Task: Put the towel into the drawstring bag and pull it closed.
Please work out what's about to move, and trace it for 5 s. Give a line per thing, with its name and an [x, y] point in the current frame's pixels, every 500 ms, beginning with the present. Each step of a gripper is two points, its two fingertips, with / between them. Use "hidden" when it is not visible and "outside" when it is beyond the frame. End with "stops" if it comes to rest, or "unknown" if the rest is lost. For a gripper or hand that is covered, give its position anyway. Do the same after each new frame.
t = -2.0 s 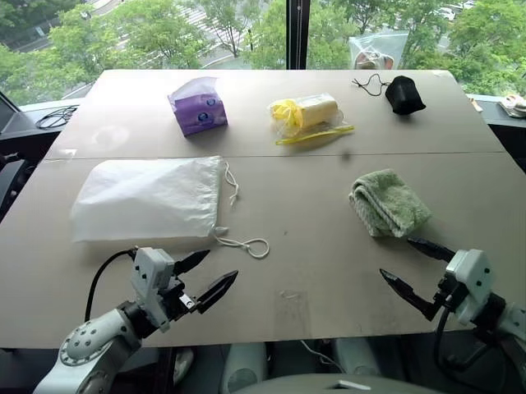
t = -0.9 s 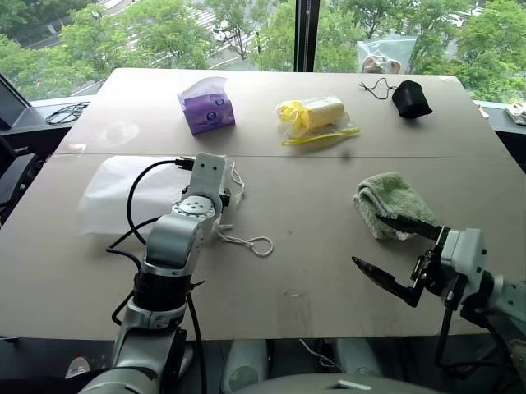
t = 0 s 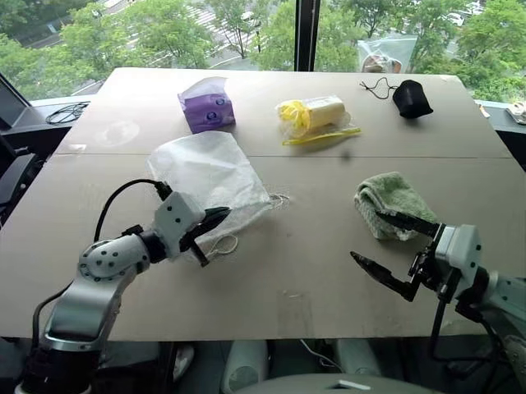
white drawstring bag: [209, 185] [195, 190] [195, 190] [192, 188] [193, 181] [201, 169] [216, 169] [251, 166] [244, 145] [236, 152] [245, 179]
green towel: [393, 206] [393, 206] [393, 206] [393, 206] [390, 207] [390, 209] [369, 219] [277, 214] [280, 197] [270, 192] [279, 207]
left gripper: [228, 208]/[231, 211] [194, 202]/[212, 221] [196, 215]/[224, 237] [191, 199]/[219, 222] [210, 200]/[210, 204] [220, 182]/[220, 185] [233, 180]/[233, 183] [266, 183]/[266, 186] [274, 203]/[274, 206] [284, 207]/[284, 210] [270, 191]/[270, 195]
right gripper: [350, 252]/[376, 212] [350, 250]/[372, 211] [347, 258]/[367, 216] [347, 258]/[368, 216] [361, 219]/[389, 189] [388, 208]/[393, 203] [369, 215]/[374, 210] [275, 209]/[279, 203] [275, 194]/[279, 189] [270, 194]/[272, 190] [290, 207]/[299, 198]

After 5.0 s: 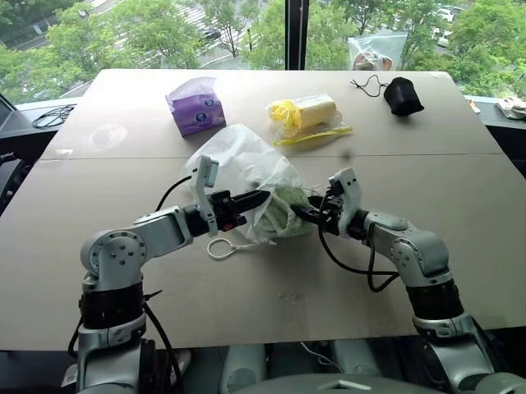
white drawstring bag: [245, 179] [235, 166] [230, 181] [231, 182] [224, 174] [211, 167] [203, 172] [220, 171] [233, 149] [261, 109] [181, 156]
green towel: [279, 207] [261, 199] [239, 178] [234, 189] [224, 182] [215, 179] [207, 180] [223, 179] [233, 149] [275, 148] [198, 166]
left gripper: [270, 191]/[270, 195] [269, 203]/[269, 206] [275, 217]/[275, 220] [249, 189]/[249, 192] [231, 170]/[231, 173] [214, 167]/[214, 170] [164, 222]/[176, 234] [212, 227]/[222, 232] [146, 152]/[150, 154] [54, 77]/[60, 79] [97, 36]/[103, 39]
right gripper: [290, 207]/[299, 198] [270, 213]/[275, 208] [256, 206]/[261, 200] [279, 222]/[287, 211] [285, 208]/[307, 186] [275, 194]/[278, 190] [306, 195]/[308, 191] [307, 196]/[310, 193] [331, 149]/[334, 145] [490, 12]/[495, 6] outside

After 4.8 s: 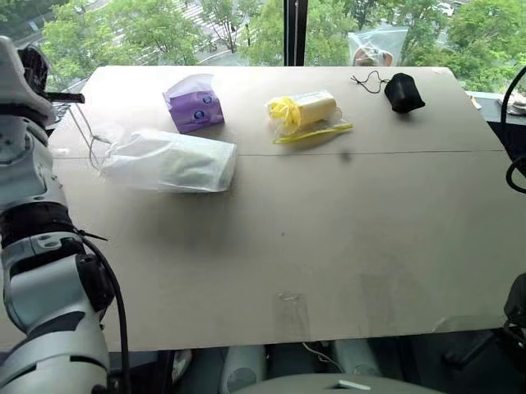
white drawstring bag: [169, 162] [199, 147] [225, 139] [247, 184] [238, 204] [221, 212] [213, 215] [210, 216] [212, 216] [204, 215] [190, 214]
green towel: [194, 168] [205, 163] [228, 152] [245, 181] [237, 199] [223, 211] [216, 215] [214, 216] [216, 216] [208, 213] [197, 210]
left gripper: [30, 46]/[36, 48] [199, 22]/[204, 25] [328, 18]/[330, 22] [280, 83]/[282, 87] [211, 124]/[212, 128] [151, 155]/[152, 158] [134, 166]/[134, 169] [144, 165]/[145, 168] [150, 164]/[151, 168] [152, 148]/[154, 152] [151, 139]/[153, 142]
right gripper: outside [338, 168]/[368, 144] [329, 198]/[353, 173] [340, 218]/[361, 188] [330, 233]/[344, 199] [311, 249]/[319, 211] [292, 241]/[301, 208] [271, 218]/[288, 194] [289, 205]/[296, 194] [296, 200]/[303, 193] [280, 212]/[294, 196]

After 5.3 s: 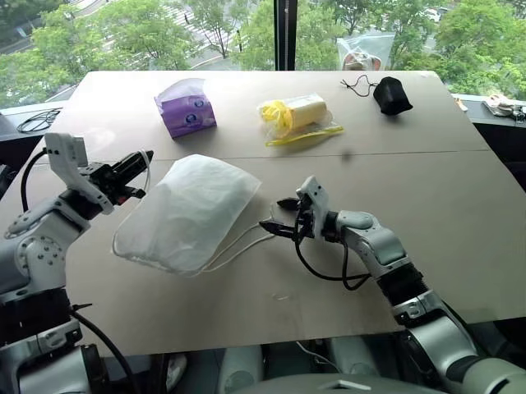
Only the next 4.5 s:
white drawstring bag: [187, 215] [181, 219] [185, 217] [185, 216] [187, 215] [210, 185] [262, 113] [290, 121] [298, 136] [301, 211]
green towel: [193, 211] [188, 214] [192, 212] [192, 212] [193, 211] [215, 189] [263, 135] [290, 150] [298, 156] [301, 210]
left gripper: [152, 150]/[154, 154] [152, 157]/[153, 160] [154, 155]/[155, 159] [156, 153]/[158, 156] [156, 156]/[157, 159] [129, 128]/[133, 131] [65, 57]/[71, 58] [109, 74]/[115, 75] [245, 178]/[247, 181] [207, 208]/[227, 225]
right gripper: [259, 222]/[276, 202] [260, 220]/[263, 216] [262, 221]/[267, 212] [250, 231]/[264, 206] [254, 223]/[260, 212] [326, 166]/[330, 162] [466, 57]/[472, 52] [484, 76]/[492, 70] [350, 218]/[353, 213] [385, 250]/[403, 228]

